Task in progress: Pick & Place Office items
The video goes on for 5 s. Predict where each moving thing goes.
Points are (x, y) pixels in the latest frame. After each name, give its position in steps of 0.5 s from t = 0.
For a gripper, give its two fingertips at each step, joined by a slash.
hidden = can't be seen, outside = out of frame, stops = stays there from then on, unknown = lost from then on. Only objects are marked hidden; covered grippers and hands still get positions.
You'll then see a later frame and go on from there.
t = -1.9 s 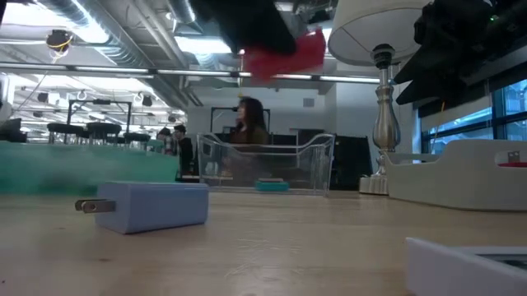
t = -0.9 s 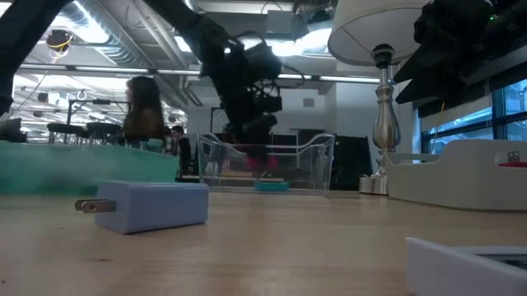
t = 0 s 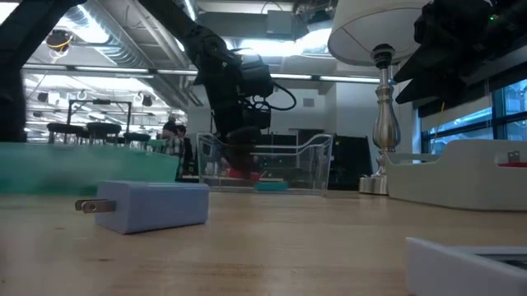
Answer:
red flat case: (244, 174) (240, 186) (240, 186) (230, 187) stops
robot's left gripper: (242, 177)/(246, 179) (241, 175)/(247, 178) (249, 152)/(254, 153) (248, 112)/(247, 110) (177, 69)/(169, 52) (139, 37)/(113, 4) (138, 31)/outside (144, 31)/(118, 1) (150, 33)/(128, 5) (150, 32)/(128, 5) (134, 29)/outside
robot's right gripper: (394, 81)/(395, 101) (394, 81)/(395, 101) (394, 81)/(395, 101) (394, 81)/(395, 101) (393, 81)/(395, 101) (375, 56)/(381, 88) outside/(378, 34) (495, 74)/(388, 129) outside/(430, 176) outside/(438, 251) outside/(469, 262)

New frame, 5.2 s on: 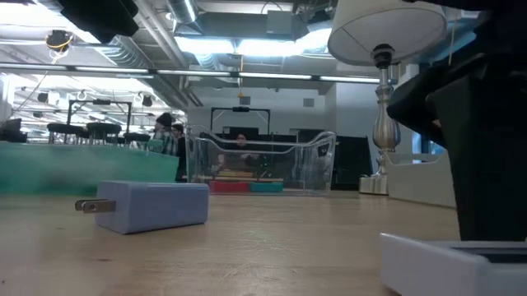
white flat case: (463, 266) (386, 186) (309, 105) (277, 89) (276, 117) (274, 144) (273, 156) (277, 178) (278, 188) stops
robot's left gripper: (134, 29)/outside (134, 28)/outside (134, 28)/outside (134, 28)/outside (134, 28)/outside (134, 28)/outside (134, 28)/outside (136, 28)/outside (166, 26)/(153, 2) (197, 73)/(195, 58) (184, 136)/(167, 109)
robot's right gripper: outside/(476, 267) (383, 132)/(367, 138) (268, 72)/(276, 75) (261, 93)/(270, 94) (254, 127)/(264, 128) (268, 153)/(278, 154) (269, 157)/(279, 157) (268, 157)/(281, 158) (264, 106)/(278, 111) (273, 32)/(279, 51) (303, 12)/(301, 41)

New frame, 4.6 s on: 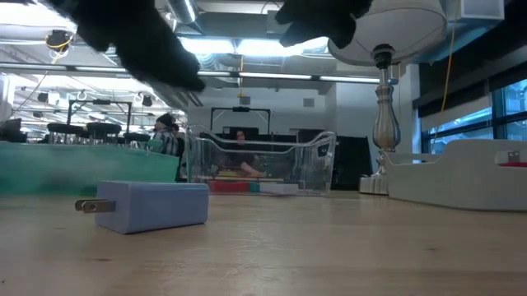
lavender wall charger: (149, 206) (149, 206) (149, 206) (150, 206) (151, 206) (226, 174) (318, 159) (357, 198) stops
robot's left gripper: (202, 86)/(197, 69) (187, 131)/(166, 97) (176, 151)/(175, 130) (164, 182)/(168, 168) (157, 216)/(154, 216) (186, 202)/(180, 207) (319, 164)/(338, 161) (345, 202)/(365, 209) (330, 167)/(354, 167) (191, 106)/(191, 101) (145, 29)/(147, 3)
robot's right gripper: (278, 24)/(282, 46) (308, 13)/(305, 42) outside/(318, 34) outside/(320, 34) outside/(320, 34) (334, 3)/(324, 37) (372, 3)/(363, 33) (384, 17)/(376, 42) (382, 18)/(376, 43) (385, 73)/(380, 80) (360, 101)/(346, 117)

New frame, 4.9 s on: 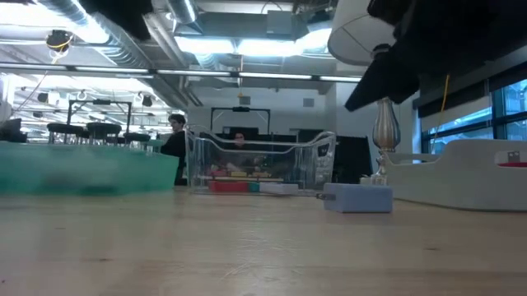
lavender wall charger: (357, 198) (357, 198) (357, 198) (364, 164) (372, 129) (378, 102) hidden hidden hidden hidden hidden
robot's left gripper: (149, 41)/(151, 19) (135, 7)/outside (130, 5)/outside (125, 13)/outside (125, 14)/outside (125, 14)/outside (128, 12)/outside (133, 11)/outside (132, 11)/outside (46, 49)/outside outside
robot's right gripper: (364, 85)/(348, 105) (356, 135)/(344, 151) (358, 197)/(336, 195) (348, 194)/(338, 197) (349, 183)/(343, 189) (374, 92)/(374, 100) (438, 139)/(451, 137) (436, 161)/(452, 157) (432, 166)/(450, 160) (393, 110)/(412, 112) (382, 92)/(401, 99)

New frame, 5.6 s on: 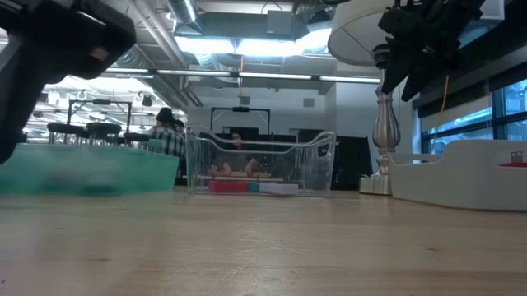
red wall charger: hidden hidden hidden (36, 137) (144, 78) (252, 18) (278, 8) (282, 4) (284, 2) (285, 4) (287, 6)
robot's left gripper: outside outside outside (37, 164)/outside outside/(210, 8) (256, 13)/(268, 17) (269, 16)/(282, 19) (276, 10)/(291, 9) (281, 7)/(296, 4) (281, 7)/(295, 7) (281, 12)/(295, 11)
robot's right gripper: (383, 92)/(402, 100) (383, 92)/(402, 100) (383, 92)/(402, 99) (378, 88)/(397, 98) (325, 8)/(337, 46) outside/(315, 14) outside/(304, 27) outside/(300, 19) outside/(296, 9) outside/(295, 20) (288, 1)/(293, 15)

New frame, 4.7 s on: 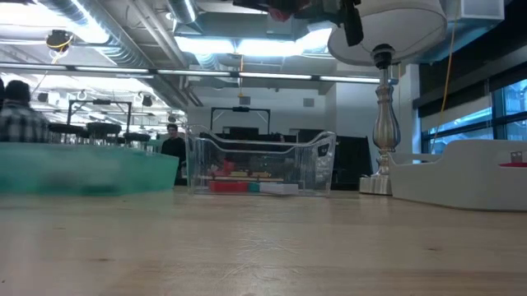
red wall charger: (286, 5) (287, 7) (334, 49) (440, 106) (473, 135) (491, 151) hidden hidden hidden hidden hidden
robot's left gripper: (280, 9)/(295, 9) (280, 9)/(295, 9) outside (269, 47)/(287, 39) (252, 66)/(268, 61) (242, 69)/(259, 68) (242, 70)/(259, 68) (243, 65)/(255, 65) (194, 25)/(194, 33) (145, 10)/outside (126, 17)/outside
robot's right gripper: outside/(295, 18) (288, 0)/(293, 14) (325, 38)/(331, 48) (433, 99)/(441, 103) (461, 127)/(469, 127) (481, 146)/(487, 143) (476, 153)/(482, 146) (476, 151)/(481, 141) (414, 103)/(416, 96) (379, 50)/(387, 41) (402, 56)/(401, 51)

